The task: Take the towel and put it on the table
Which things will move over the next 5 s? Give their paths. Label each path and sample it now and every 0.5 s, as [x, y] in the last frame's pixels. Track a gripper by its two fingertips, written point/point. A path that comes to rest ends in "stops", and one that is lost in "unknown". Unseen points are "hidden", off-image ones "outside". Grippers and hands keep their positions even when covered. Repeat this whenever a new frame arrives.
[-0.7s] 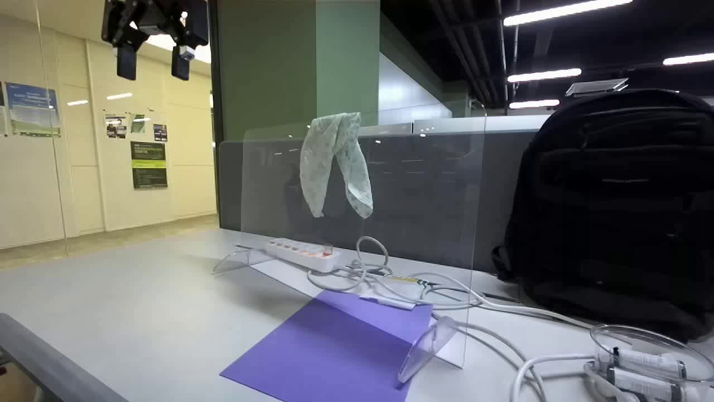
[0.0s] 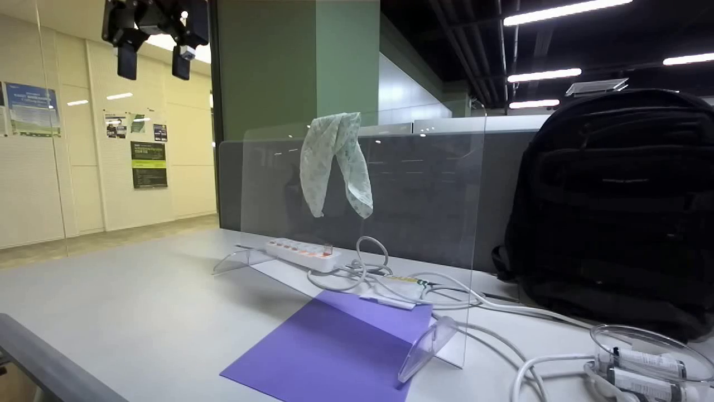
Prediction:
pale green patterned towel: [336, 159] [336, 159] [336, 159] [336, 159] [336, 159] [336, 159] [336, 159] [336, 159] [334, 159] [324, 163] [275, 229]
gripper: [180, 78]/[130, 78] [217, 78]/[176, 81] [289, 80]/[258, 83] [337, 88]/[305, 93] [342, 105]/[310, 110] [344, 119]/[311, 123] [348, 136]/[318, 138] [337, 142]/[325, 143] [328, 143]/[328, 143] [303, 157]/[302, 157] [263, 195]/[263, 195]

